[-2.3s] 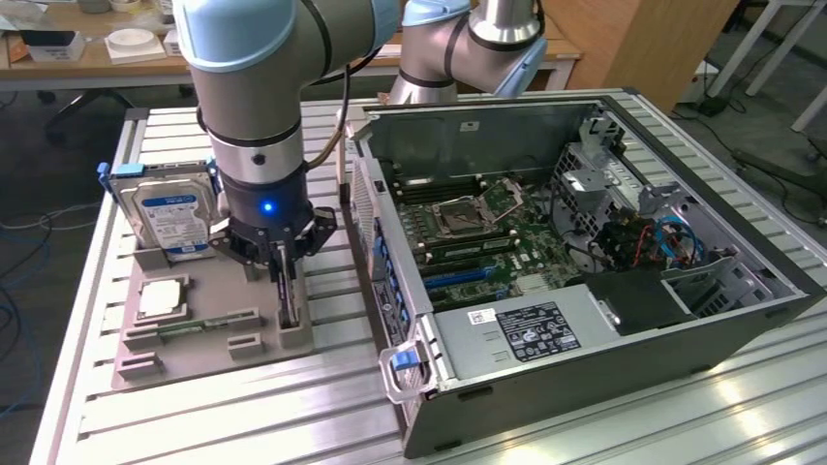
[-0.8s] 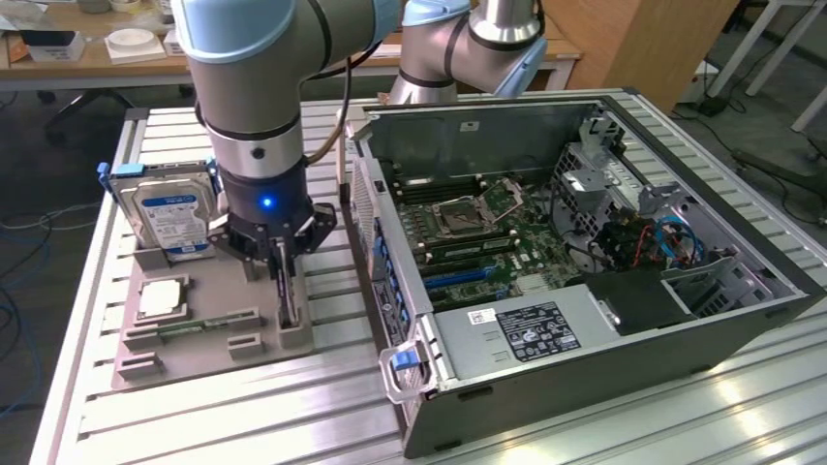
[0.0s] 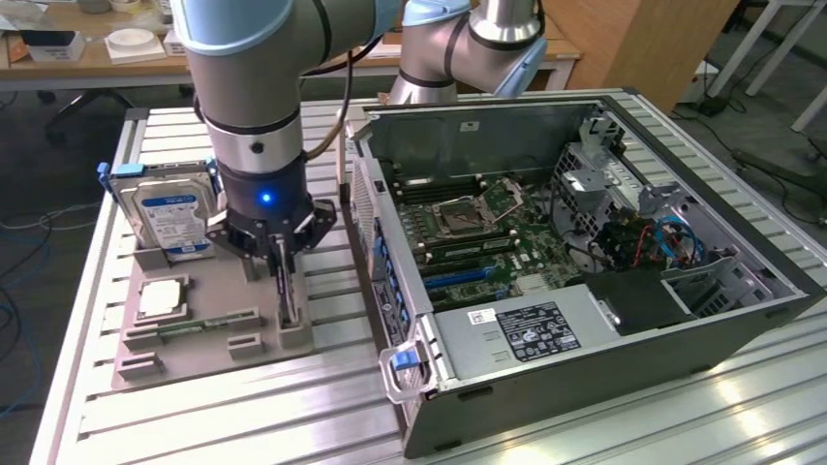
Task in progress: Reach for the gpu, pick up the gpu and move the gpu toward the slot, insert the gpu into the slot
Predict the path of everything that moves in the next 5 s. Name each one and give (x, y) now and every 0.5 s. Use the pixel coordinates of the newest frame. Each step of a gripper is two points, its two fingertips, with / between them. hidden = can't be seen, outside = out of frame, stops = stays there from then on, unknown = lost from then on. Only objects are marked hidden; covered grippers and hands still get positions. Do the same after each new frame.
graphics card: (283, 271) (282, 269) (282, 267) (281, 265) (280, 261) (278, 249) (276, 237) (275, 224) (272, 209) (269, 190) (267, 170)
gripper: (291, 268)/(277, 271) (291, 267)/(277, 269) (290, 265)/(276, 267) (290, 263)/(276, 265) (289, 259)/(275, 261) (288, 252)/(273, 254) (286, 240)/(271, 242) (283, 226)/(268, 228) (281, 212)/(264, 214) (278, 196)/(261, 198) (275, 179)/(257, 181)

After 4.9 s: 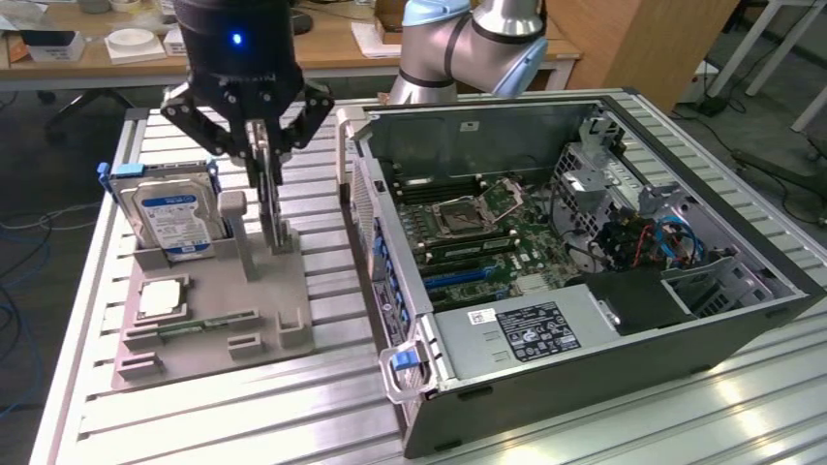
graphics card: (267, 174) (263, 151) (261, 135) (260, 131) (260, 126) (270, 125) (283, 125) (300, 125) (315, 126) (331, 128) (346, 130)
gripper: (275, 183)/(258, 185) (272, 165)/(254, 167) (269, 147)/(250, 148) (269, 146)/(250, 148) (269, 146)/(250, 148) (280, 146)/(261, 147) (293, 145)/(275, 147) (309, 145)/(290, 146) (323, 144)/(305, 146) (338, 144)/(320, 145) (353, 143)/(335, 145)

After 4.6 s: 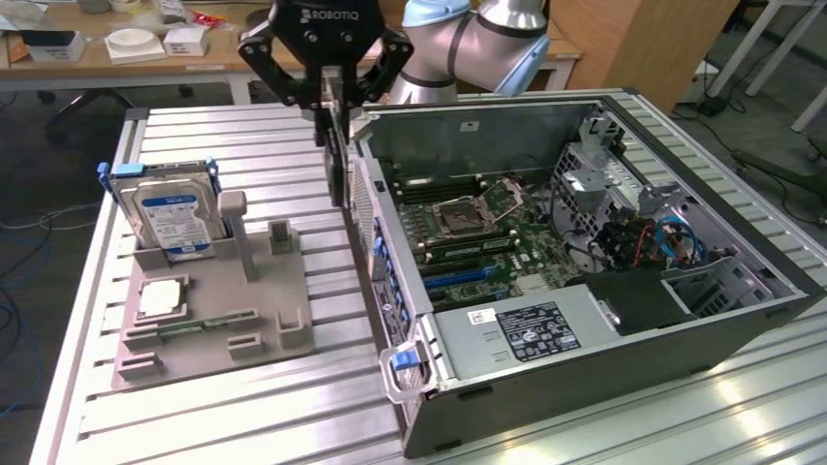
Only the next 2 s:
graphics card: (335, 128) (349, 130) (364, 133) (379, 135) (388, 137)
gripper: (341, 144)/(323, 145) (356, 143)/(338, 144) (370, 142)/(353, 144) (383, 142)/(367, 143) (395, 143)/(379, 144)

